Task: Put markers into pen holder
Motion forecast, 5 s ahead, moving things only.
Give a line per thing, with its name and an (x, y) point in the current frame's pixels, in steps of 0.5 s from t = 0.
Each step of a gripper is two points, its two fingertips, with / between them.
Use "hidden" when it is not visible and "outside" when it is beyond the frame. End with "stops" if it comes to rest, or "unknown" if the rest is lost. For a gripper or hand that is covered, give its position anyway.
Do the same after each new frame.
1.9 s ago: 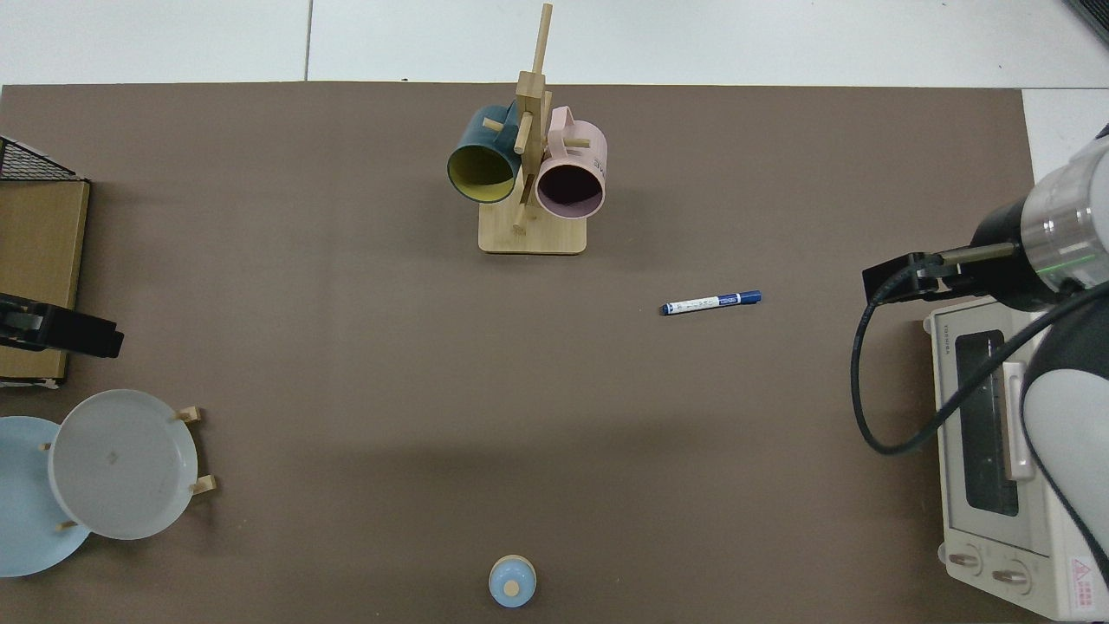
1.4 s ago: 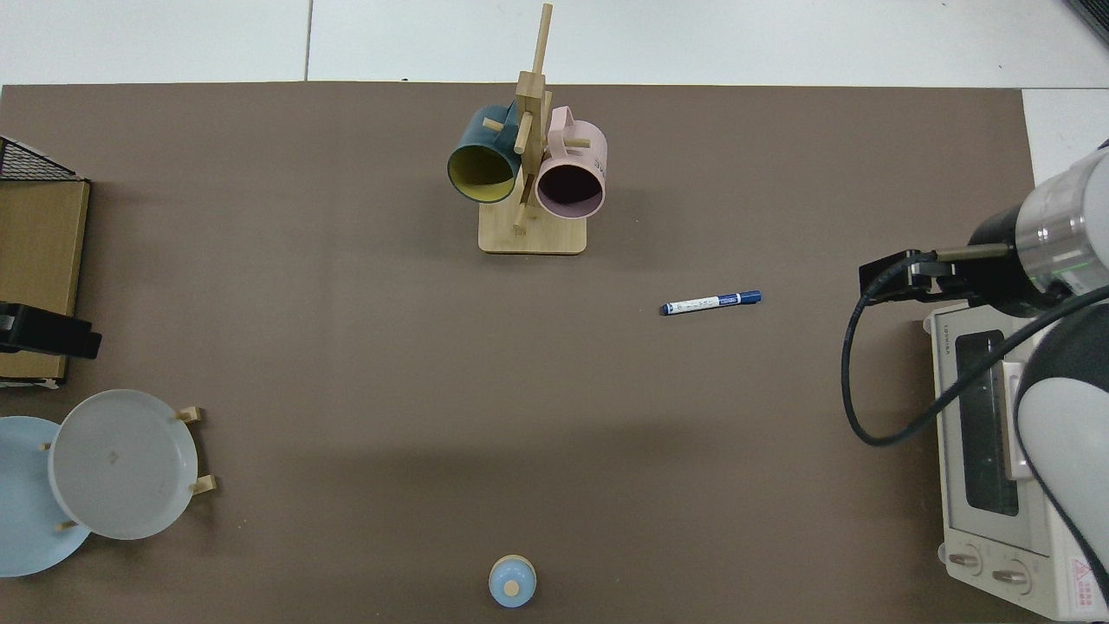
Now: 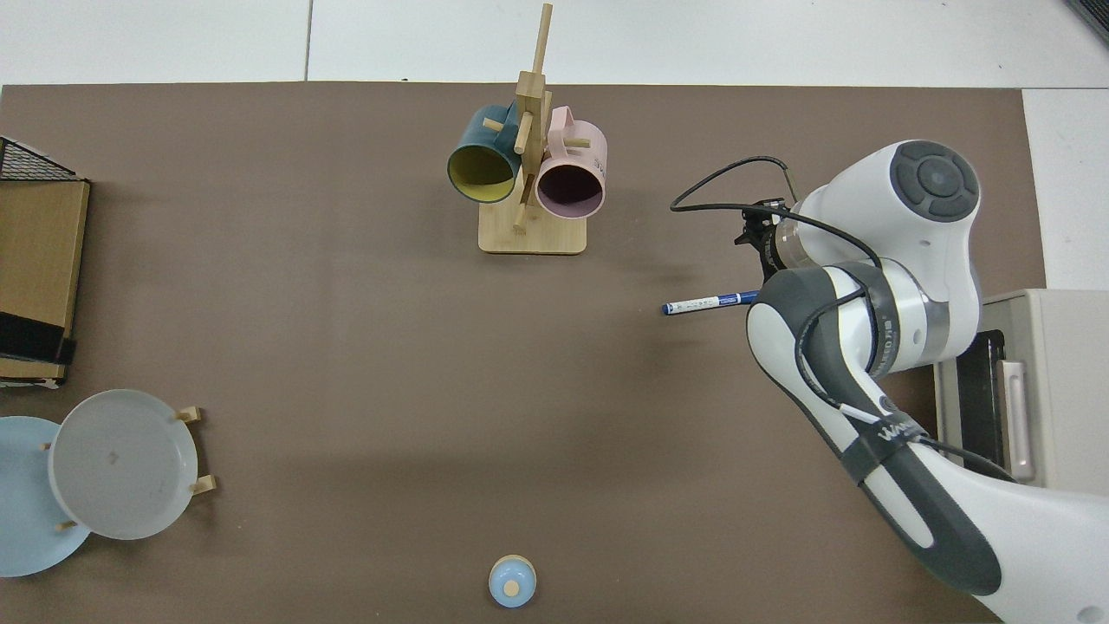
blue and white marker: (710, 303) (710, 303) (710, 303) (710, 303) (710, 303) (708, 305) (714, 312) (716, 354) (602, 432) (494, 447) (459, 432)
robot's left gripper: (66, 352)/outside (66, 352)/outside (66, 353)/outside (67, 353)/outside (68, 355)/outside (69, 358)/outside (79, 360)/outside (91, 360)/outside (123, 366)/(36, 341) (191, 393)/(147, 317) (348, 410)/(337, 331)
robot's right gripper: (752, 311)/(738, 247) (729, 330)/(716, 270) (725, 334)/(713, 276) (724, 331)/(713, 278) (720, 322)/(712, 286) (716, 310)/(714, 300) (713, 315)/(711, 305) (757, 354)/(753, 340) (632, 436)/(630, 420) (487, 466)/(486, 451) (468, 437)/(468, 422)

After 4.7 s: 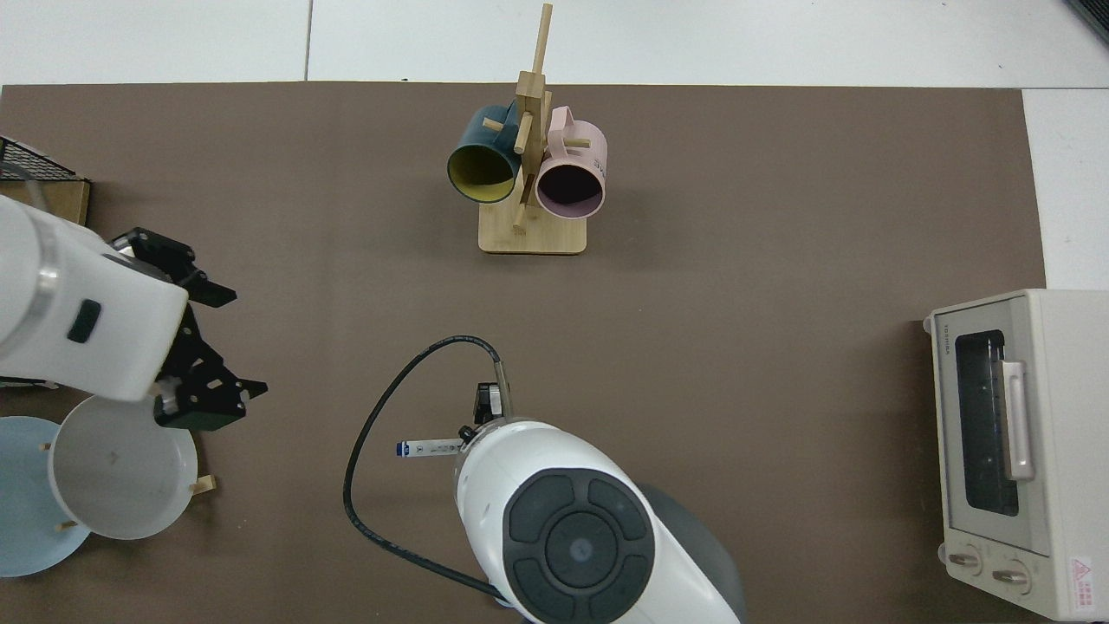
blue and white marker: (471, 445) (452, 424) (440, 411) (435, 404) hidden hidden hidden (411, 373) (333, 344) (173, 315) hidden
robot's left gripper: (250, 388)/(222, 303) (364, 417)/(355, 338) (387, 414)/(381, 341) (409, 423)/(404, 359) (431, 411)/(428, 372) (437, 402)/(435, 378) (439, 396)/(438, 380) (418, 382)/(415, 366) (334, 357)/(330, 341) (151, 339)/(144, 324) outside
robot's right gripper: (479, 457)/(479, 442) (464, 435)/(463, 419) (455, 421)/(455, 406) (453, 411)/(453, 396) (453, 408)/(453, 393) (461, 404)/(460, 388) (463, 399)/(462, 384) (516, 407)/(503, 345) (723, 366)/(659, 297) (826, 353)/(736, 315) (893, 334)/(797, 322)

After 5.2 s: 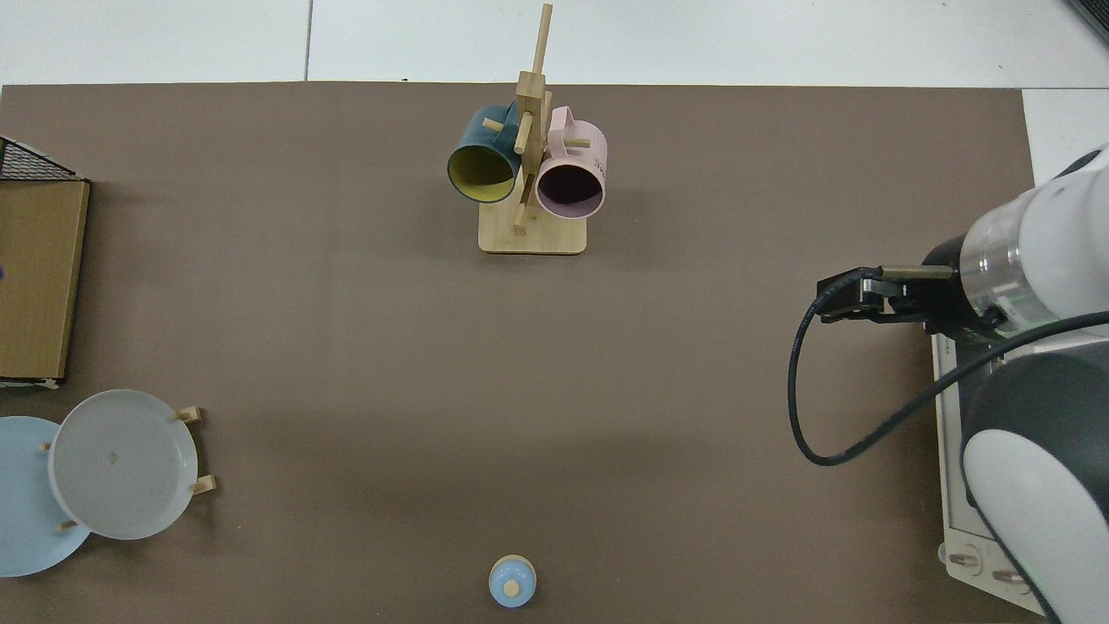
robot's right gripper: (917, 327)/(821, 317) (924, 325)/(827, 316) (935, 329)/(838, 323) stops

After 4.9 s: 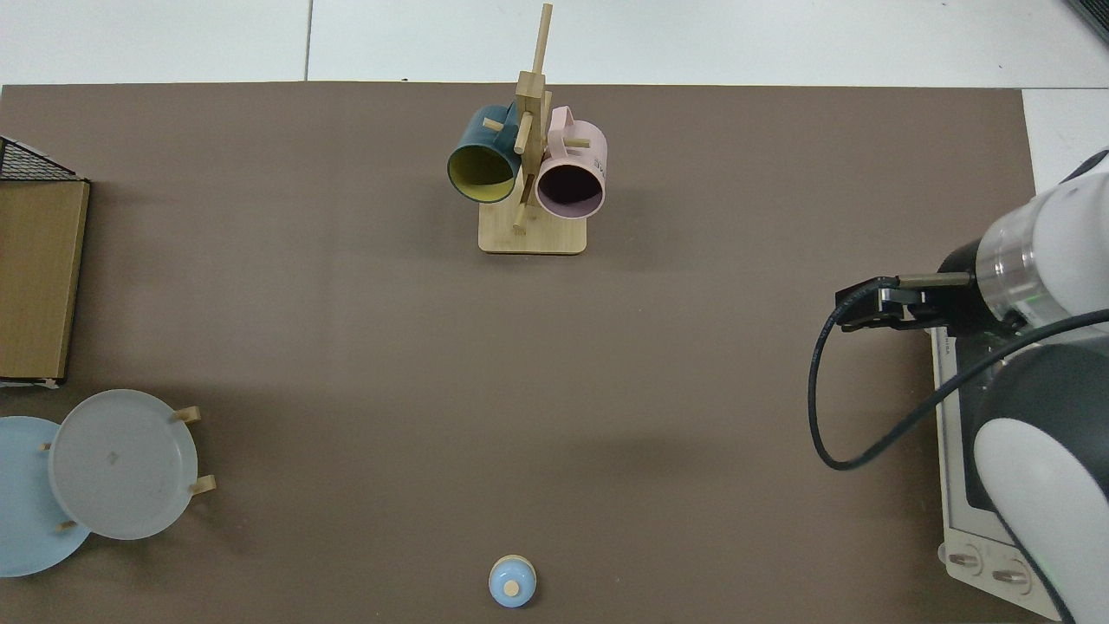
robot's left gripper: outside outside outside outside outside outside (63, 377)/outside (61, 367)/outside (60, 342)/outside (63, 339)/outside (82, 335)/outside

